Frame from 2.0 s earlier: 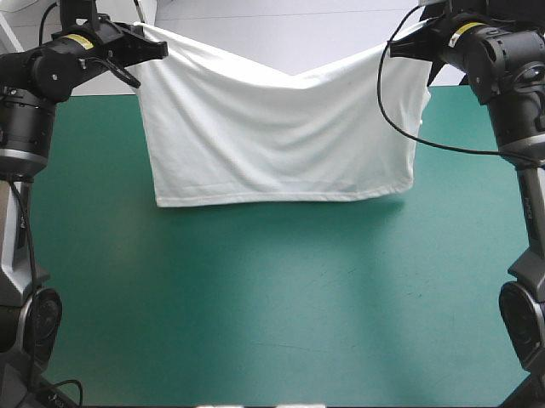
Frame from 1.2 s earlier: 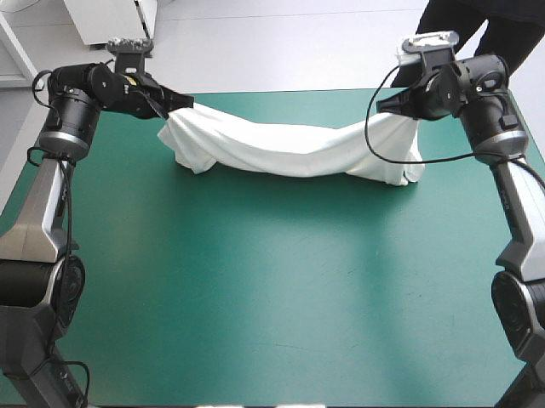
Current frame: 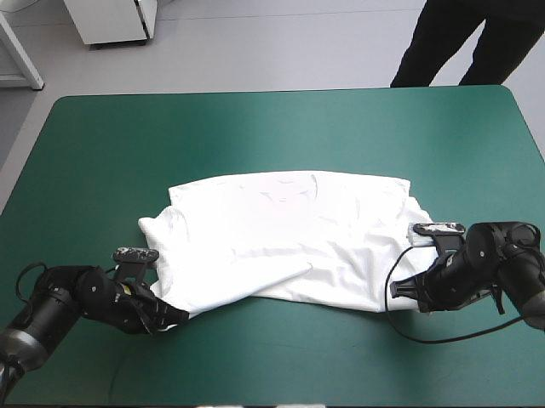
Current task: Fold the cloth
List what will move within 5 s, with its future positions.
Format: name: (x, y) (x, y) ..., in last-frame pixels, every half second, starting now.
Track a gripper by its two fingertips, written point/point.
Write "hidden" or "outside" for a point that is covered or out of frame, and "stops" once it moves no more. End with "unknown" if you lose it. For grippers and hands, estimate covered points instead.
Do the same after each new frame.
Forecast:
white cloth: (287, 240) (288, 247) (290, 249) (290, 249) (290, 249) (290, 249) (291, 249) stops
left gripper: (162, 322)/(166, 324) (156, 324)/(164, 326) (136, 293)/(159, 298) (127, 258)/(151, 262) (134, 243)/(156, 246) (142, 229)/(160, 231) (168, 219)/(172, 220) (197, 224)/(201, 225) (212, 236)/(227, 238) (202, 228)/(229, 232) (184, 218)/(210, 223)
right gripper: (422, 305)/(426, 305) (421, 310)/(429, 310) (420, 279)/(445, 278) (428, 251)/(454, 250) (431, 250)/(457, 249) (434, 250)/(460, 248) (434, 250)/(460, 248) (434, 250)/(460, 248) (434, 249)/(459, 247) (437, 242)/(463, 243) (441, 236)/(466, 241)

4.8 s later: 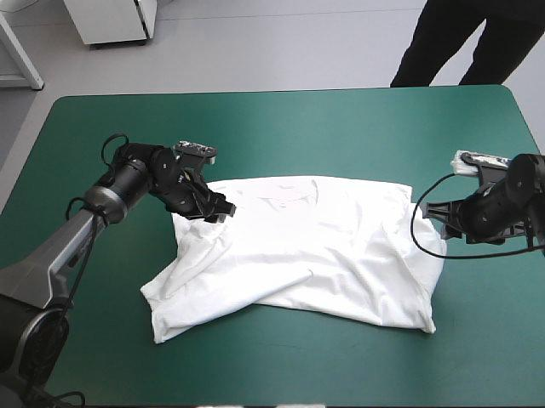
left gripper: (196, 217)/(221, 221) (168, 220)/(193, 225) (158, 222)/(182, 227) (158, 222)/(182, 227) (158, 222)/(183, 227) (159, 222)/(184, 227) (159, 223)/(185, 228) (155, 264)/(182, 269) (150, 317)/(178, 321) (152, 329)/(170, 332) (158, 330)/(166, 332)
right gripper: (444, 235)/(469, 241) (436, 236)/(461, 241) (432, 241)/(454, 245) (430, 243)/(434, 244) (387, 234)/(392, 234) (360, 245)/(365, 246) (359, 245)/(381, 246) (379, 250)/(405, 251) (404, 259)/(430, 259) (413, 265)/(439, 265) (416, 284)/(442, 285)

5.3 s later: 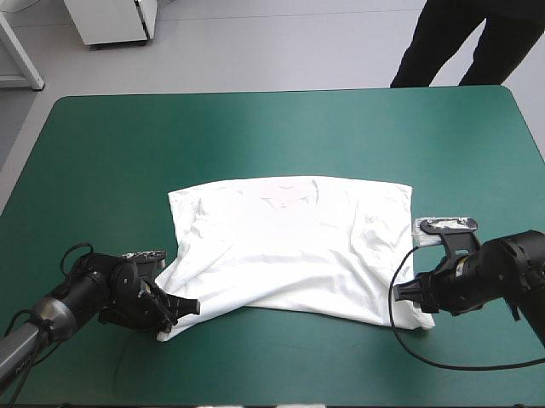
white cloth: (289, 250) (289, 250) (289, 250) (291, 251) (293, 224) (293, 202) stops
left gripper: (163, 329)/(167, 330) (163, 329)/(167, 330) (163, 329)/(167, 329) (166, 313)/(170, 314) (170, 239)/(174, 240) (175, 182)/(179, 183) (184, 163)/(190, 164) (197, 164)/(208, 166) (210, 166)/(225, 168) (243, 177)/(255, 179) (278, 200)/(282, 200)
right gripper: (416, 307)/(442, 308) (408, 327)/(432, 331) (409, 326)/(415, 328) (411, 318)/(415, 319) (405, 237)/(409, 237) (401, 184)/(405, 184) (398, 172)/(406, 172) (397, 169)/(410, 169) (395, 166)/(414, 166) (395, 164)/(418, 164) (397, 165)/(420, 165)

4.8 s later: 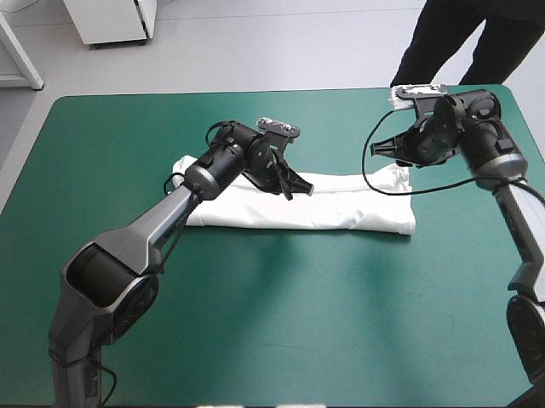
white cloth: (292, 199) (292, 199) (292, 199) (292, 199) (292, 199) (291, 199) (290, 198) (285, 191) (279, 183) (264, 181) (246, 185)
left gripper: (277, 191)/(281, 192) (279, 210)/(284, 211) (280, 210)/(284, 211) (280, 210)/(284, 211) (281, 209)/(285, 210) (281, 208)/(285, 209) (282, 208)/(286, 208) (267, 209)/(271, 210) (248, 212)/(252, 212) (211, 246)/(215, 247) (186, 275)/(190, 276)
right gripper: (397, 165)/(420, 165) (398, 166)/(421, 166) (422, 173)/(441, 179) (407, 198)/(422, 211) (397, 204)/(406, 213) (393, 206)/(397, 209) (388, 202)/(391, 204) (374, 182)/(378, 185) (359, 158)/(362, 161) (324, 147)/(326, 151) (266, 152)/(269, 155)

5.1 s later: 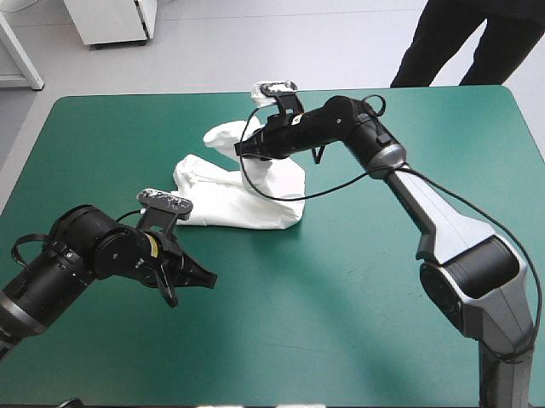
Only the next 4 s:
white cloth: (242, 186) (237, 193) (233, 196) (233, 196) (232, 196) (244, 194) (276, 188) (308, 183) (327, 180)
right gripper: (251, 154)/(254, 156) (214, 188)/(217, 191) (193, 195)/(203, 200) (229, 195)/(242, 198) (266, 195)/(280, 196) (301, 193)/(315, 193) (334, 188)/(344, 188) (366, 182)/(373, 182) (386, 178)/(390, 178)

